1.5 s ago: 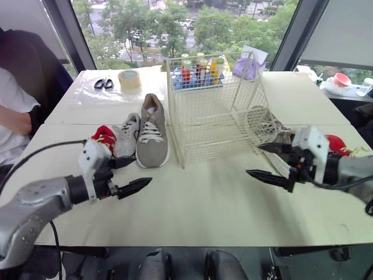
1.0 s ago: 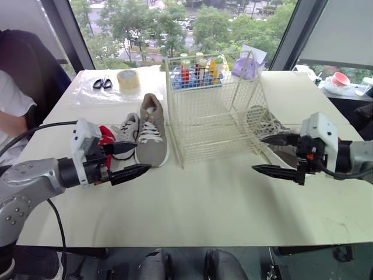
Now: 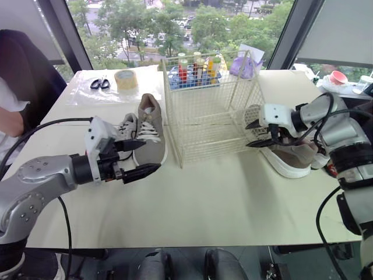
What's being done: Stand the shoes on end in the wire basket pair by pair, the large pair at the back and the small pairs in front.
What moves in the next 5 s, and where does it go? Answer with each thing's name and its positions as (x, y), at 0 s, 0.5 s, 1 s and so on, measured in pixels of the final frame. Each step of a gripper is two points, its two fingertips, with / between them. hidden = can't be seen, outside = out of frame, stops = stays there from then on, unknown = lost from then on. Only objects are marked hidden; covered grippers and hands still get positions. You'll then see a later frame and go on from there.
white wire basket: (214, 111) (208, 112) (202, 112) (196, 112) (202, 115) (202, 115) (200, 115) (200, 114) stops
large grey sneaker: (278, 143) (275, 142) (272, 140) (270, 140) (278, 143) (278, 142) (276, 142) (270, 113) (262, 64) (242, 44) (204, 70)
large grey sneaker: (152, 132) (146, 132) (141, 131) (136, 128) (140, 127) (140, 127) (139, 127) (138, 127) stops
small white shoe: (125, 137) (121, 137) (117, 137) (112, 134) (117, 133) (116, 133) (115, 133) stops
small red shoe: (338, 156) hidden hidden (328, 152) (335, 155) (334, 155) (333, 155) (333, 154) stops
left gripper: (161, 165)/(146, 142) (163, 163)/(148, 140) (166, 160)/(150, 138) (168, 160)/(152, 138) (170, 158)/(155, 135) (173, 155)/(158, 132) (173, 154)/(159, 131) (169, 136)/(155, 115) (163, 106)/(150, 90) (155, 84)/(143, 76) (141, 75)/(133, 80)
right gripper: (245, 145)/(245, 128) (236, 150)/(236, 138) (226, 155)/(227, 148) (216, 156)/(217, 152) (244, 120)/(256, 101) (271, 129)/(288, 117) (282, 145)/(294, 141) (286, 108)/(295, 105) (289, 45)/(300, 42) (277, 17)/(286, 10) (240, 42)/(244, 27)

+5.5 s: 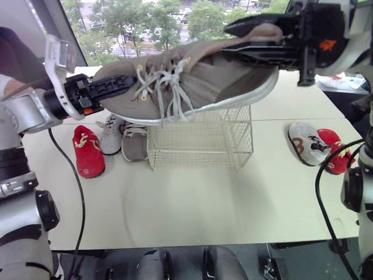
white wire basket: (199, 112) (199, 112) (199, 112) (199, 112) (199, 112) (199, 112) (199, 112) (200, 112) (203, 112) (212, 111) (214, 111)
large grey sneaker: (188, 80) (184, 63) (180, 45) (179, 39) (182, 40) (191, 39) (231, 27) (229, 49) (229, 68) (245, 69) (250, 73)
left gripper: (135, 80)/(130, 87) (132, 71)/(129, 80) (130, 61)/(129, 72) (136, 61)/(134, 74) (146, 69)/(143, 81) (154, 80)/(150, 89) (156, 100)/(146, 101) (157, 102)/(145, 101) (156, 101)/(143, 100) (151, 95)/(135, 94) (156, 96)/(140, 93)
right gripper: (221, 50)/(223, 29) (223, 43)/(227, 34) (226, 36)/(231, 39) (222, 26)/(228, 31) (214, 12)/(220, 16) (215, 1)/(222, 2) (254, 0)/(260, 0) (235, 37)/(248, 23) (221, 69)/(240, 42) (245, 72)/(261, 44) (267, 92)/(281, 71)

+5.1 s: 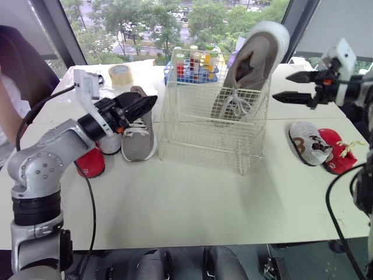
white wire basket: (214, 111) (214, 111) (216, 111) (219, 111) (219, 111) (220, 112) (220, 112) (221, 115) (221, 119) (222, 124) (219, 124)
large grey sneaker: (250, 73) (251, 74) (254, 75) (257, 75) (258, 74) (258, 74) (259, 75) (256, 75) (252, 76) (247, 77) (245, 81)
large grey sneaker: (139, 125) (139, 125) (142, 124) (141, 86) (162, 18) (195, 21) (201, 32) (201, 29) (199, 25) (196, 21) (190, 25)
left gripper: (157, 96)/(142, 93) (148, 109)/(142, 105) (144, 118)/(142, 113) (141, 83)/(138, 76) (160, 13)/(153, 7) (188, 2)/(177, 1) (195, 2)/(180, 2) (194, 2)/(179, 1) (190, 1)/(175, 1) (186, 0)/(170, 0) (177, 3)/(159, 4)
right gripper: (272, 96)/(285, 78) (249, 114)/(253, 81) (239, 121)/(242, 85) (238, 121)/(246, 88) (237, 119)/(248, 87) (235, 118)/(249, 86) (247, 110)/(268, 86) (257, 107)/(277, 91) (259, 112)/(271, 100) (261, 117)/(266, 109) (250, 120)/(259, 108)

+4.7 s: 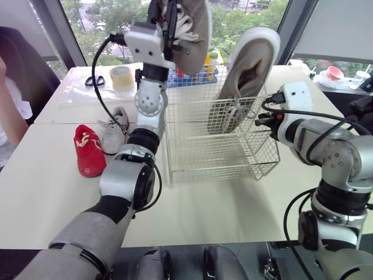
large grey sneaker: (244, 80) (246, 81) (247, 82) (248, 82) (252, 81) stops
large grey sneaker: (189, 23) (191, 27) (192, 33) (197, 44) (211, 65) (211, 83) stops
small white shoe: (310, 145) hidden hidden (311, 145) (315, 146) (315, 146) (314, 146) (312, 145) (318, 124) (265, 31) (211, 83)
left gripper: (174, 0)/(156, 0) (180, 6)/(161, 7) (185, 16)/(166, 18) (193, 40)/(170, 37) (207, 78)/(176, 65) (192, 105)/(173, 90) (177, 126)/(166, 109) (184, 146)/(173, 126) (189, 144)/(176, 123) (187, 113)/(176, 98) (181, 95)/(166, 82)
right gripper: (255, 120)/(262, 111) (245, 119)/(257, 106) (242, 117)/(262, 102) (261, 109)/(288, 92) (277, 94)/(306, 80) (296, 110)/(326, 96) (311, 141)/(336, 126) (309, 154)/(320, 139) (315, 138)/(319, 128) (267, 57)/(280, 41) (237, 101)/(238, 84)

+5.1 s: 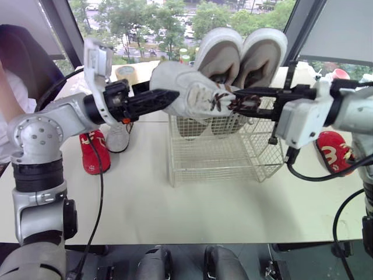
small white shoe: (204, 93) (200, 98) (208, 93) (212, 91) (207, 93) (229, 104) (251, 115) (255, 118) stops
left gripper: (180, 93)/(165, 80) (175, 94)/(166, 92) (181, 93)/(172, 94) (185, 92)/(177, 96) (186, 94)/(178, 97) (184, 112)/(172, 107) (181, 129)/(167, 116) (163, 131)/(152, 119) (141, 128)/(135, 120) (128, 125)/(125, 119) (129, 121)/(126, 115)
right gripper: (233, 109)/(232, 92) (224, 114)/(226, 88) (221, 112)/(228, 99) (217, 104)/(226, 100) (209, 87)/(220, 85) (229, 105)/(240, 95) (249, 123)/(260, 105) (250, 139)/(256, 111) (245, 156)/(246, 116) (238, 166)/(236, 121) (227, 166)/(226, 128)

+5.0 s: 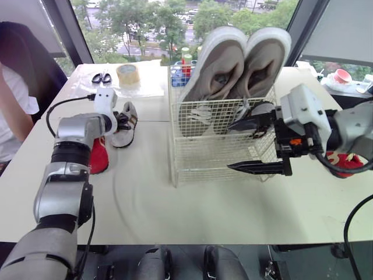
small white shoe: (124, 125) (151, 55) (184, 62) (205, 86) (201, 107) (195, 121) (195, 121) (195, 121) (193, 121) (192, 121) (195, 121)
small red shoe: (340, 154) (340, 154) (340, 154) (342, 156) (342, 157) (337, 153) (337, 153) (337, 153) (340, 139) (306, 89) (234, 69)
left gripper: (129, 121)/(126, 115) (150, 41)/(137, 46) (184, 56)/(168, 59) (207, 88)/(189, 88) (214, 114)/(189, 106) (197, 117)/(167, 97) (164, 122)/(144, 98) (171, 169)/(164, 142) (176, 164)/(167, 139) (175, 132)/(167, 114) (176, 101)/(168, 90)
right gripper: (227, 166)/(226, 128) (231, 154)/(233, 117) (237, 151)/(239, 116) (241, 151)/(243, 117) (243, 151)/(244, 116) (258, 142)/(264, 112) (300, 135)/(318, 115) (330, 148)/(351, 135) (332, 150)/(346, 134) (304, 108)/(318, 94) (242, 91)/(256, 77)

